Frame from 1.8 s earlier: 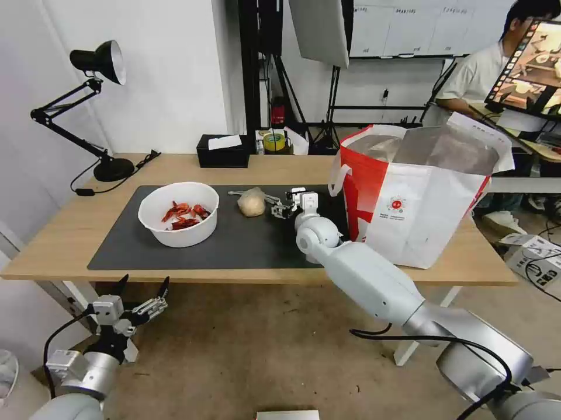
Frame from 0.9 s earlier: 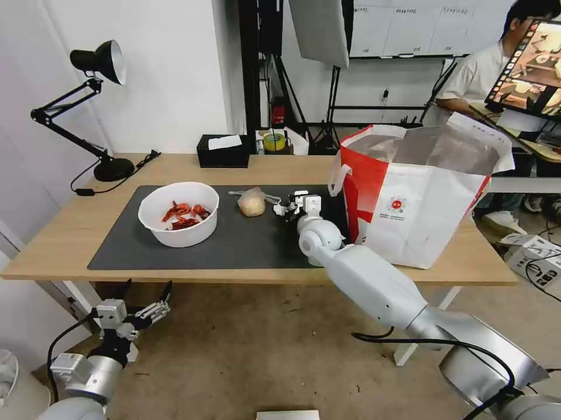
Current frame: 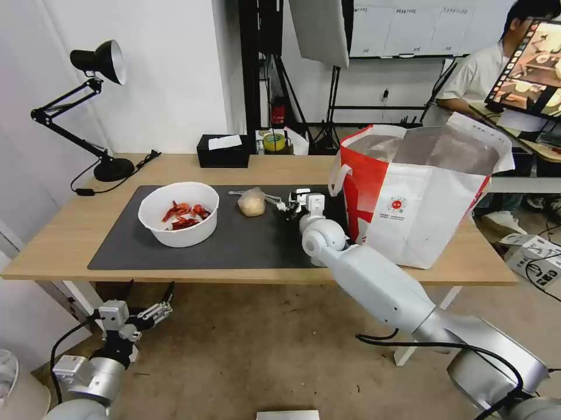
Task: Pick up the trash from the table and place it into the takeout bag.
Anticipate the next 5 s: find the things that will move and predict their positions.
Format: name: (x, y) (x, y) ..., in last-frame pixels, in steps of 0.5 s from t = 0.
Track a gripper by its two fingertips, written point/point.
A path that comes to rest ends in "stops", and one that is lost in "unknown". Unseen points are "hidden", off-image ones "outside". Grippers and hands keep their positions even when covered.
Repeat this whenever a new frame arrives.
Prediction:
crumpled white tissue: (286, 205) (301, 191) (302, 196) (323, 173) (361, 150) (398, 131) hidden hidden hidden hidden hidden
robot's left gripper: (133, 281)/(173, 282) (134, 279)/(175, 280) (135, 280)/(176, 282) (137, 281)/(178, 283) (146, 282)/(186, 285) (149, 279)/(189, 282) (147, 275)/(187, 278) (145, 270)/(186, 273) (143, 269)/(184, 272) (145, 270)/(186, 273) (144, 278)/(185, 280)
robot's right gripper: (293, 202)/(293, 202) (309, 189)/(309, 189) (307, 194)/(307, 194) (331, 165)/(330, 165) (398, 116)/(398, 116) (410, 127)/(402, 128) (416, 138)/(384, 139) (415, 137)/(373, 138) (371, 148)/(332, 162) (368, 202)/(329, 220) (379, 253)/(341, 264)

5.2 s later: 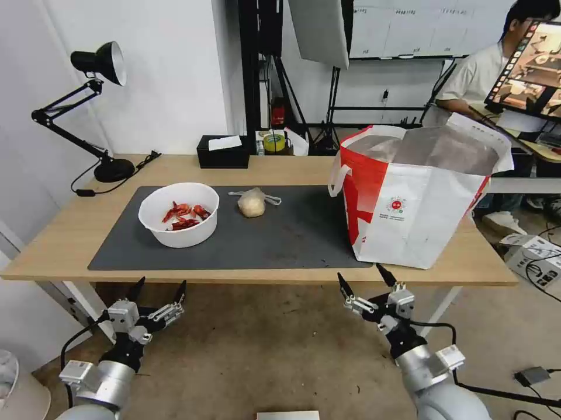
small knotted plastic bag of food: (252, 202) (252, 202) (252, 202) (252, 202) (252, 202) (252, 202) (252, 202) (252, 201) (254, 200) (260, 200) (290, 165)
robot's right gripper: (376, 267)/(339, 277) (369, 274)/(332, 285) (353, 236)/(318, 250) (317, 207)/(285, 221) (281, 181)/(251, 191) (265, 186)/(237, 195) (263, 196)/(237, 208) (266, 201)/(239, 213) (264, 203)/(245, 210) (264, 206)/(259, 208) (273, 176)/(271, 177)

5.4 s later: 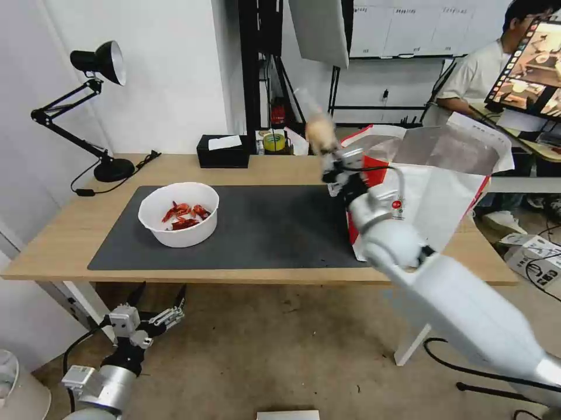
small knotted plastic bag of food: (319, 129) (397, 103) (407, 110) hidden hidden hidden hidden hidden hidden hidden hidden
robot's left gripper: (146, 284)/(185, 286) (152, 282)/(191, 284) (153, 279)/(192, 282) (154, 278)/(193, 281) (153, 275)/(192, 278) (150, 275)/(190, 277) (135, 279)/(177, 279) (135, 279)/(177, 280) (133, 279)/(175, 280) (132, 280)/(174, 280) (110, 249)/(154, 247)
robot's right gripper: (329, 134)/(327, 135) (398, 115)/(395, 116) (413, 120)/(397, 122) (425, 124)/(384, 128) (423, 123)/(377, 128) (375, 148)/(334, 158) (353, 200)/(315, 215) (372, 240)/(333, 249) (380, 272)/(341, 277) (379, 283)/(340, 287) (379, 282)/(340, 287)

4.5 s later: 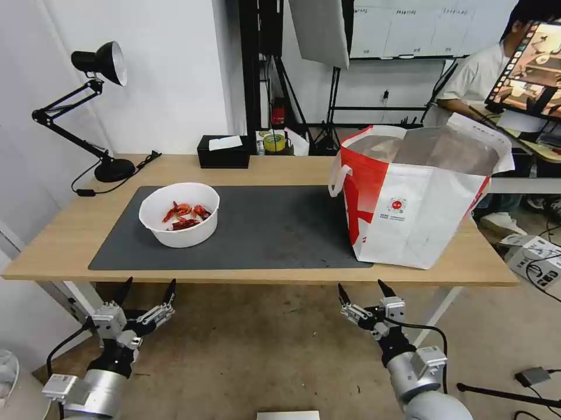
white bowl with crayfish shells: (179, 213) (179, 213) (179, 213) (179, 213) (179, 213) (179, 213) (179, 213) (179, 213) (180, 213) (187, 209) (207, 179)
robot's left gripper: (132, 280)/(174, 280) (110, 249)/(154, 247) (103, 197)/(145, 194) (112, 195)/(150, 192) (128, 204)/(162, 200) (125, 212)/(160, 209) (129, 220)/(163, 212) (136, 222)/(163, 214) (148, 222)/(156, 219) (155, 215)/(155, 215) (175, 175)/(175, 175)

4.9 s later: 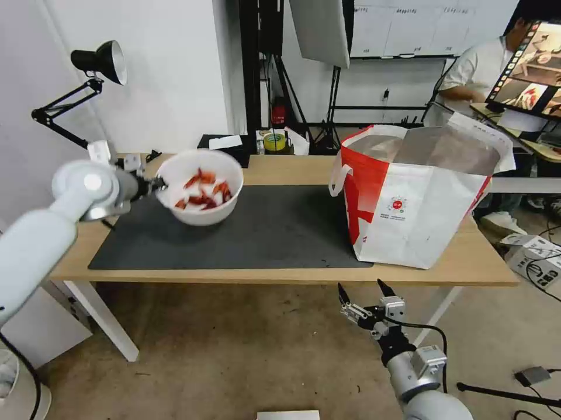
white bowl with crayfish shells: (200, 186) (237, 148) (292, 131) (347, 114) (389, 104) (393, 128) (398, 157) (393, 187) (391, 192) stops
robot's left gripper: (168, 183)/(168, 183) (202, 138)/(202, 138) (257, 99)/(257, 99) (318, 90)/(318, 90) (345, 93)/(345, 93) (351, 116)/(351, 116) (372, 133)/(378, 133) (355, 140)/(384, 142) (327, 120)/(370, 120) (281, 125)/(320, 130) (216, 170)/(252, 181)

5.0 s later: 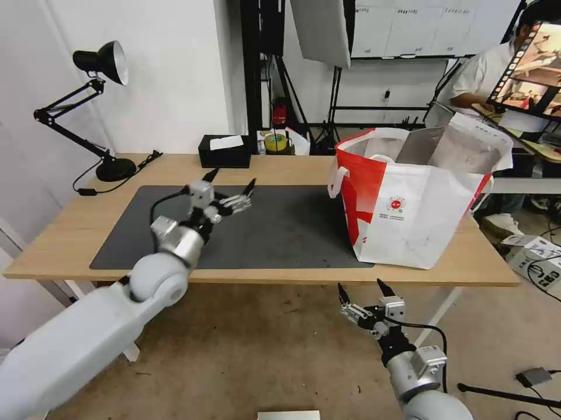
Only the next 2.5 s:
robot's left gripper: (216, 170)/(252, 181) (177, 191)/(215, 198) (127, 218)/(170, 220) (97, 239)/(143, 239) (76, 262)/(125, 260) (83, 278)/(131, 276)

